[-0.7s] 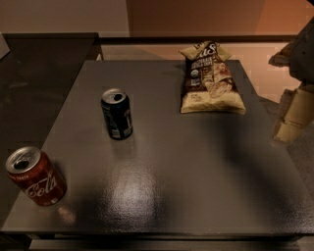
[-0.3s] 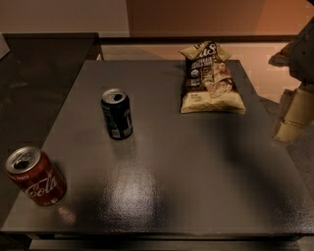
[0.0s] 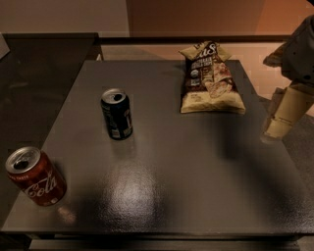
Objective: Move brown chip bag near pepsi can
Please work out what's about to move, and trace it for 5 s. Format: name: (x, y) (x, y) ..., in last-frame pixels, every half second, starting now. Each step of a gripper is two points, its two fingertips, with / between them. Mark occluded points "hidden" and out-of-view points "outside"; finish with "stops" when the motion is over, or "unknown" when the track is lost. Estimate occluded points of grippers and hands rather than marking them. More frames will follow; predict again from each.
robot gripper: (266, 140)/(264, 62) (249, 132)/(257, 64) (238, 119)/(257, 65) (230, 107)/(256, 63) (220, 100)/(248, 61) (212, 100)/(240, 61) (208, 103)/(234, 63) (207, 106)/(228, 63) (207, 105)/(225, 65) (209, 102)/(223, 69) (211, 96)/(222, 71)

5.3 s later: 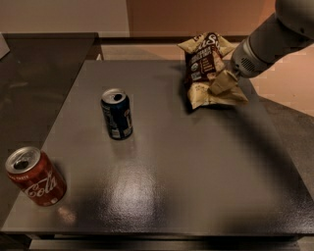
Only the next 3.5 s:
brown chip bag: (210, 72) (197, 74) (183, 81) (168, 90) (158, 97) (153, 100) (152, 100) (151, 101)
robot gripper: (211, 92)/(222, 72) (202, 94)/(212, 73) (192, 100)/(202, 77) (181, 109)/(191, 83) (173, 114)/(182, 87) (168, 116)/(177, 90) (167, 117)/(176, 91) (168, 127)/(173, 85)

